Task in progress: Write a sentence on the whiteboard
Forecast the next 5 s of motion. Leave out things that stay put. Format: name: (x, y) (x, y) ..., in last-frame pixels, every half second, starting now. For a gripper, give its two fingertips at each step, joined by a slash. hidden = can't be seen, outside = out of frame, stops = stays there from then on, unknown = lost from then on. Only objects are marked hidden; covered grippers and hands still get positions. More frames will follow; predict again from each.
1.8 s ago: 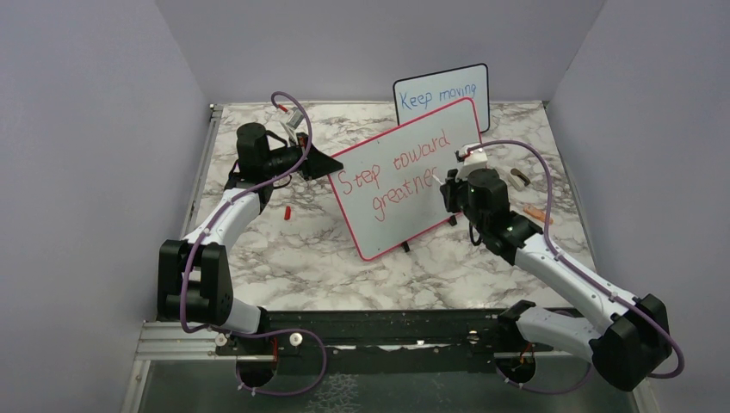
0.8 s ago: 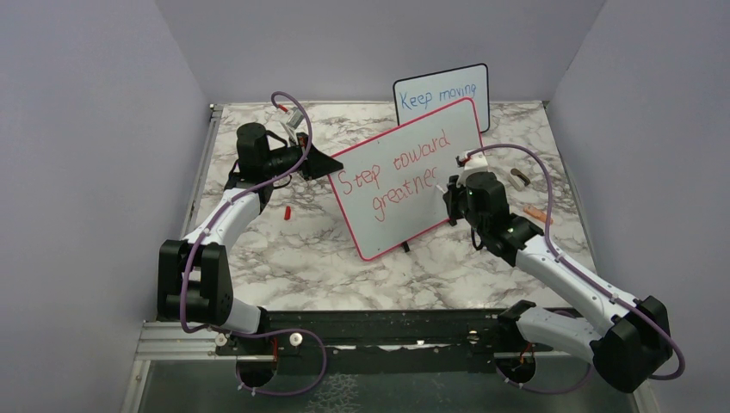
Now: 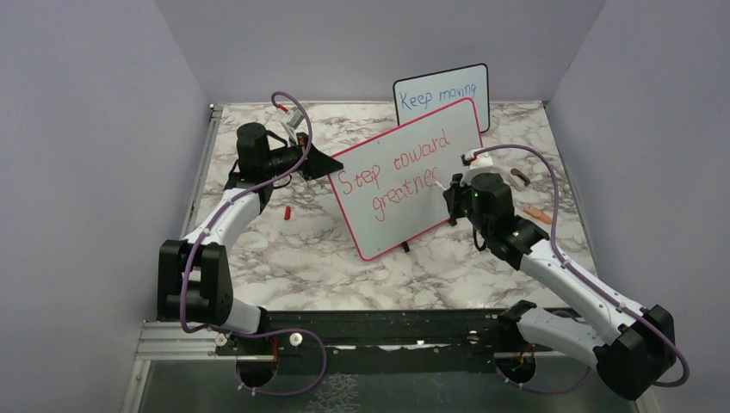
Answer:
white marker pen: (454, 197) (461, 192) (463, 187) (461, 183) (458, 182) (459, 188) (462, 192) (465, 194) (468, 195) (470, 194) (474, 191)
robot's right gripper: (446, 191)/(450, 190) (453, 185)/(457, 185) (456, 179)/(459, 179) (454, 176)/(458, 176) (449, 175)/(452, 175) (450, 182)/(453, 182) (455, 187)/(459, 186) (451, 191)/(455, 191) (458, 188)/(461, 188) (462, 186)/(466, 186) (460, 182)/(464, 183)

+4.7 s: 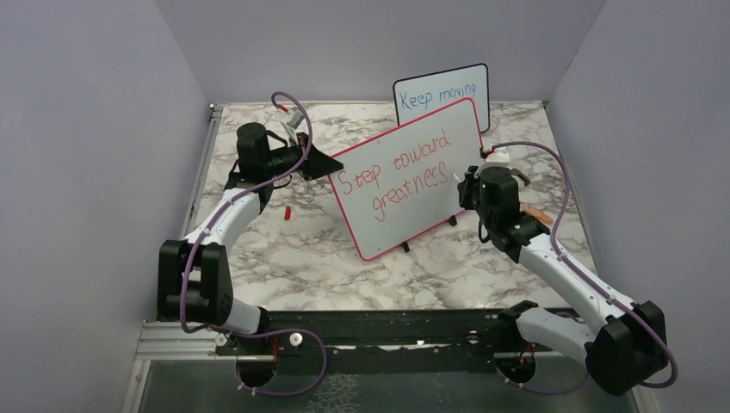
white marker pen: (470, 191) (476, 191) (482, 192) (490, 195) (496, 199) (498, 201) (496, 202) (494, 202) (494, 202) (489, 203) (475, 205)
red marker cap: (287, 212) (287, 212) (287, 212) (287, 212) (287, 212) (287, 212) (287, 212) (287, 212) (287, 212) (287, 204) (294, 189)
robot's left gripper: (342, 163)/(342, 164) (342, 164)/(342, 164) (342, 162)/(343, 162) (325, 140)/(342, 145) (287, 158)/(316, 164) (271, 198)/(301, 192) (277, 215)/(301, 209) (280, 211)/(289, 209) (287, 215)/(290, 214) (289, 215)/(289, 215) (292, 186)/(292, 186)
robot's right gripper: (462, 184)/(465, 184) (462, 182)/(465, 182) (477, 184)/(480, 184) (485, 188)/(489, 188) (494, 192)/(498, 192) (497, 196)/(501, 196) (494, 198)/(498, 198) (493, 199)/(497, 199) (492, 199)/(495, 199) (488, 199)/(492, 199) (472, 203)/(475, 202)

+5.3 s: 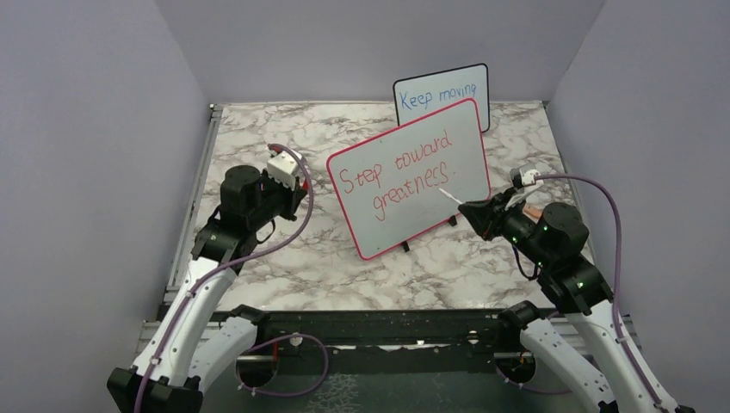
white marker pen: (463, 205) (436, 213) (419, 218) (415, 224) (416, 228) (416, 228) (416, 228) (416, 229) (416, 229) (415, 232) (415, 237)
robot's left gripper: (305, 189)/(305, 189) (336, 213)/(336, 213) (359, 229)/(359, 229) (369, 231)/(369, 231) (369, 229)/(369, 229) (371, 230)/(371, 230) (373, 231)/(373, 231) (377, 234)/(377, 234) (384, 235)/(384, 235) (385, 238)/(385, 238) (384, 241)/(384, 241)
robot's right gripper: (461, 204)/(464, 203) (437, 214)/(439, 212) (422, 219)/(423, 216) (419, 224)/(420, 222) (418, 228)/(419, 226) (417, 229)/(418, 226) (417, 228)/(417, 226) (416, 229)/(417, 227) (415, 231)/(416, 229) stops

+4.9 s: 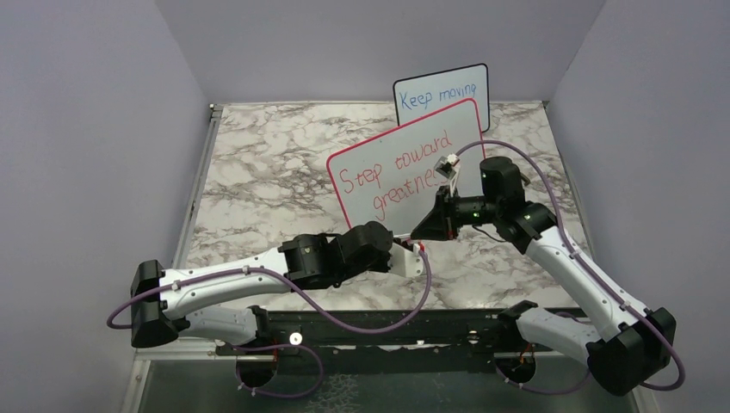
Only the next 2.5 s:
white marker pen: (413, 236) (423, 241) (426, 265) (427, 269) (424, 274) (421, 280)
red marker cap: hidden (400, 242) (404, 263) (406, 261) (404, 263) (402, 268)
robot's left gripper: (385, 241)/(385, 241) (390, 224)/(396, 249) (336, 182)/(367, 209) (264, 165)/(305, 167) (249, 186)/(288, 185) (226, 204)/(265, 201)
robot's right gripper: (410, 234)/(411, 233) (419, 241)/(421, 240) (425, 267)/(427, 266) (425, 267)/(431, 266) (429, 255)/(453, 257) (511, 200)/(545, 210)

